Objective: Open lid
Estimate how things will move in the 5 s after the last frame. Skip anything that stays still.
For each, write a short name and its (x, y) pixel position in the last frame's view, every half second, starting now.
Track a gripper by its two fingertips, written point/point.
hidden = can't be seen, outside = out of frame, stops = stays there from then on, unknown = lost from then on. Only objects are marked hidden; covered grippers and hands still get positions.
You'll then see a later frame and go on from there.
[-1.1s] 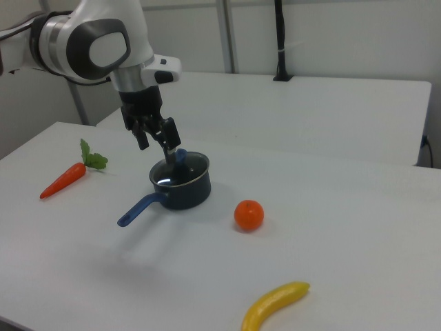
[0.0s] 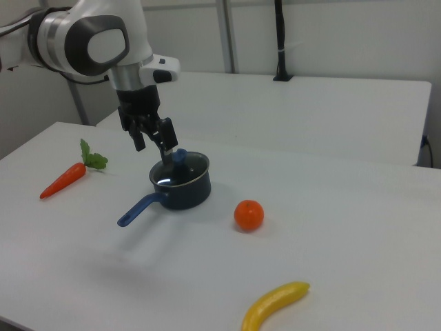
glass lid with blue knob: (179, 168) (179, 168) (179, 168) (179, 168) (179, 168) (179, 168) (179, 168) (180, 168) (183, 168) (186, 171) (190, 179)
gripper: (168, 162)/(143, 150) (168, 162)/(143, 150) (174, 162)/(160, 146) (177, 159)/(172, 139) (182, 157)/(176, 138) (178, 159)/(171, 140) (178, 164)/(172, 146) (181, 168)/(175, 152) (183, 163)/(179, 152) (182, 156)/(178, 144) (183, 151)/(177, 141)

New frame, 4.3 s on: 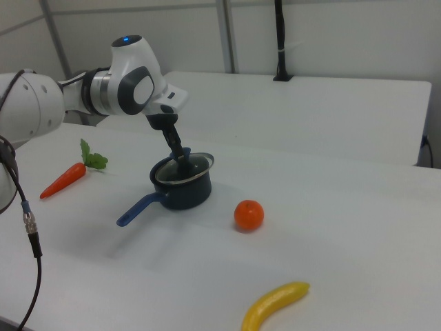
glass lid with blue knob: (184, 168) (188, 175) (192, 183) (197, 192) (208, 214) (210, 222) (208, 228) (206, 235) (204, 242) stops
gripper: (184, 161)/(179, 150) (181, 152)/(176, 141) (189, 159)/(183, 147) (200, 183)/(191, 172) (213, 205)/(202, 194) (214, 214)/(203, 202) (214, 226)/(203, 213) (211, 231)/(201, 217) (212, 234)/(201, 220) (211, 235)/(201, 221) (211, 224)/(197, 208)

